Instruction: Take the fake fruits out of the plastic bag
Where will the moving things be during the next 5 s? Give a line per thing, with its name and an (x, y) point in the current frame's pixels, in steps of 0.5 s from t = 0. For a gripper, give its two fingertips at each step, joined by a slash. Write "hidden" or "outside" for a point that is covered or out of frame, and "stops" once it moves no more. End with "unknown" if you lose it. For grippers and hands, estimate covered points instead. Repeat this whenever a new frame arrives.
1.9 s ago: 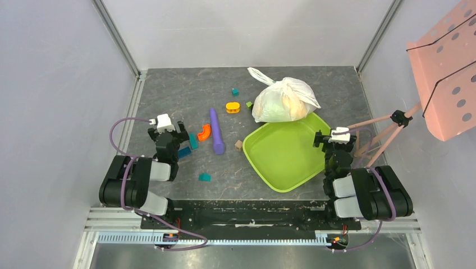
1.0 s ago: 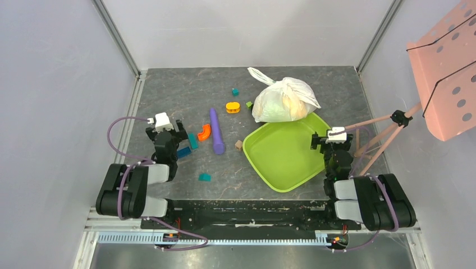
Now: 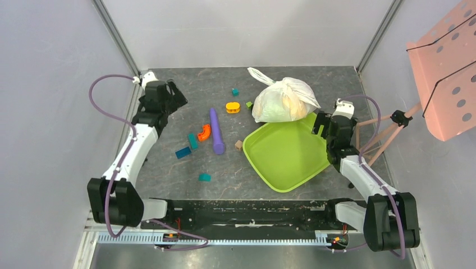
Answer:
white plastic bag: (284, 100) (284, 100) (284, 100) (284, 100) (286, 100) (284, 93) (259, 110) (234, 137) (227, 145) (224, 151) (224, 152)
robot's left gripper: (163, 108)/(181, 97) (180, 103)/(195, 92) (244, 74)/(262, 70) (263, 85)/(280, 85) (278, 92)/(286, 92) (284, 83)/(284, 83) (264, 83)/(264, 83) (234, 127)/(234, 127) (230, 127)/(230, 127) (227, 140)/(227, 140) (227, 142)/(227, 142)
robot's right gripper: (319, 123)/(341, 127) (315, 126)/(337, 130) (309, 124)/(331, 127) (305, 131)/(326, 133) (305, 135)/(326, 137) (307, 134)/(328, 137) (306, 125)/(327, 127) (279, 133)/(292, 121) (258, 156)/(263, 132) (256, 154)/(256, 131) (245, 156)/(243, 134)

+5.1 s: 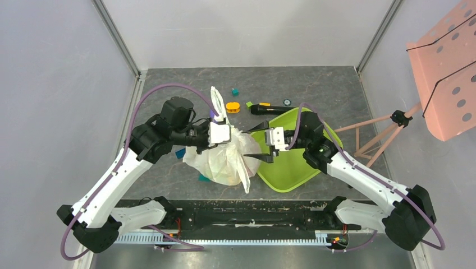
white plastic bag: (224, 152) (225, 152) (227, 139) (236, 137) (239, 139) (238, 141) (238, 141) (237, 143) (236, 143) (234, 143) (225, 135)
robot's left gripper: (227, 142)/(227, 142) (224, 142)/(224, 142) (209, 127)/(209, 127) (194, 129)/(194, 129) (200, 128)/(214, 140) (223, 136)/(232, 150) (220, 138)/(231, 150) (216, 140)/(216, 140) (220, 136)/(220, 136) (222, 138)/(222, 138) (210, 134)/(210, 134)
robot's right gripper: (244, 155)/(241, 134) (239, 137)/(239, 134) (249, 113)/(249, 113) (276, 101)/(276, 101) (261, 103)/(262, 103) (256, 104)/(257, 104) (256, 105)/(256, 105) (256, 109)/(260, 106) (248, 133)/(254, 106) (239, 125)/(240, 109) (236, 96)/(236, 95)

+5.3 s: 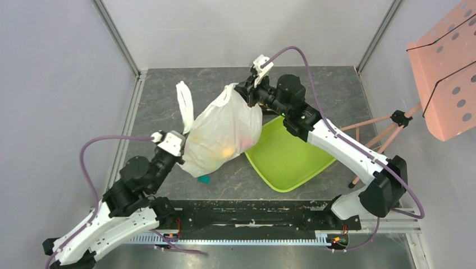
white plastic bag: (220, 132) (216, 128) (217, 133) (215, 136) (212, 139) (212, 139) (212, 138) (214, 138) (218, 137) (223, 136) (223, 134)
red fake fruit: (245, 142) (238, 137) hidden hidden hidden hidden hidden hidden (218, 127) stops
robot's left gripper: (189, 130)/(189, 130) (173, 130)/(189, 136) (182, 124)/(197, 130) (205, 109)/(212, 113) (206, 111)/(212, 114) (215, 120)/(215, 120) (222, 121)/(222, 121) (214, 116)/(214, 116) (206, 129)/(206, 129) (197, 139)/(197, 139) (198, 140)/(198, 140)
robot's right gripper: (235, 84)/(235, 84) (226, 88)/(226, 88) (222, 110)/(222, 110) (230, 108)/(230, 108) (234, 108)/(234, 108) (234, 107)/(234, 107) (234, 108)/(234, 108) (234, 108)/(234, 108) (237, 107)/(237, 107) (246, 105)/(248, 104) (248, 103)/(260, 93)

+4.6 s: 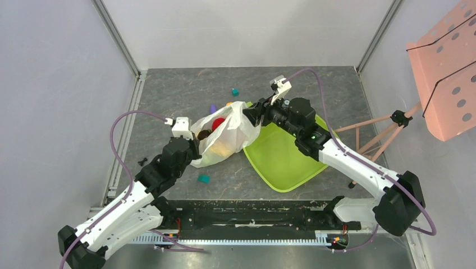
white plastic bag: (223, 136) (223, 134) (223, 134) (223, 134) (223, 134) (222, 135) (222, 139) (222, 144) (223, 150) stops
red fake fruit: (219, 126) (219, 125) hidden (219, 125) hidden (219, 131) (221, 131) hidden hidden hidden (235, 137)
robot's left gripper: (198, 140)/(198, 140) (198, 140)/(198, 140) (199, 139)/(199, 139) (197, 139)/(197, 139) (196, 140)/(196, 140) (196, 140)/(196, 140) (196, 140)/(196, 140) (199, 140)/(199, 140) (211, 141)/(211, 141) (215, 146)/(215, 146) (210, 150)/(210, 150)
robot's right gripper: (243, 110)/(253, 104) (249, 87)/(252, 84) (215, 141)/(216, 141) (203, 132)/(204, 131) (201, 124)/(201, 124) (213, 119)/(213, 119) (234, 141)/(235, 140) (231, 163)/(231, 163) (230, 173)/(230, 172) (227, 172)/(227, 172) (220, 160)/(221, 159)

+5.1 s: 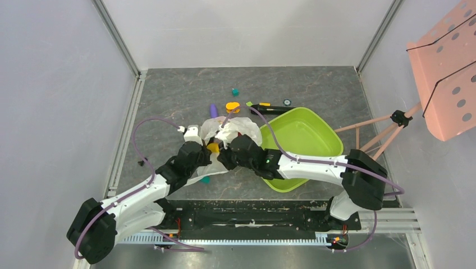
yellow fake mango: (217, 150) (216, 152) (213, 152) (215, 150) (219, 147) (223, 142) (221, 159) (246, 169) (259, 174) (255, 183) (286, 150)
robot's left gripper: (210, 151)/(210, 151) (209, 157)/(209, 157) (209, 161)/(209, 161) (208, 163)/(208, 163) (208, 163)/(208, 163) (208, 163)/(208, 163) (208, 163)/(208, 163) (207, 160)/(210, 159) (204, 158)/(207, 158) (206, 157)/(210, 156) (194, 156)/(211, 152)
robot's right gripper: (218, 157)/(219, 156) (214, 149)/(220, 144) (210, 158)/(220, 150) (211, 157)/(218, 150) (218, 145)/(227, 139) (222, 138)/(231, 133) (215, 157)/(222, 150) (247, 168)/(254, 161) (257, 176)/(263, 168) (253, 186)/(258, 178) (285, 148)/(296, 146)

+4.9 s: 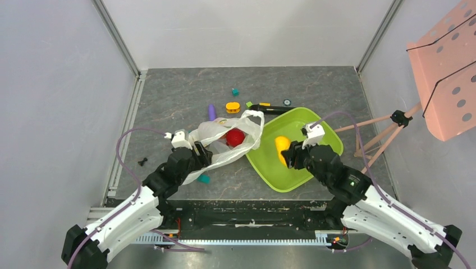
white plastic bag: (225, 143) (224, 143) (223, 143) (223, 143) (223, 143) (223, 143) (224, 145) (228, 154) (226, 151) (225, 147) (225, 143)
yellow fake mango: (284, 150) (293, 147) (302, 145) stops
robot's left gripper: (196, 156)/(211, 152) (193, 156)/(211, 152) (196, 157)/(215, 152) (196, 157)/(215, 153) (196, 157)/(214, 153) (203, 157)/(205, 156) (205, 158)/(205, 158) (204, 161)/(204, 161) (204, 162)/(204, 162) (208, 160)/(208, 160) (212, 158)/(212, 158)
robot's right gripper: (282, 152)/(292, 148) (297, 140)/(308, 140) (297, 139)/(309, 139) (295, 129)/(312, 129) (245, 99)/(255, 92) (210, 143)/(214, 139) (222, 156)/(224, 153) (235, 176)/(237, 174) (218, 152)/(223, 147) (225, 140)/(233, 135) (224, 136)/(237, 127)

